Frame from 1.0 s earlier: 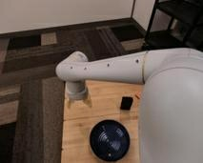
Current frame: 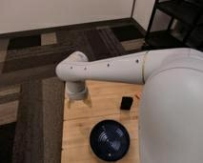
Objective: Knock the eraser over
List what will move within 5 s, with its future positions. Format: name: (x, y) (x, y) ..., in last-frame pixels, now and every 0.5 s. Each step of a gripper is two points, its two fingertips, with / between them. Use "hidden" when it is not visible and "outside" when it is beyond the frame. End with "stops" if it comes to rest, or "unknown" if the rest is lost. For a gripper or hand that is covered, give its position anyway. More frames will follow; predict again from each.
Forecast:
robot's right gripper: (72, 106)/(91, 104) (72, 106)/(91, 104) (72, 106)/(91, 104) (72, 106)/(91, 104) (72, 106)/(91, 104) (72, 106)/(91, 104) (79, 105)/(99, 105) (92, 106)/(111, 106) (103, 107)/(123, 108) (112, 109)/(131, 110) (112, 102)/(130, 100)

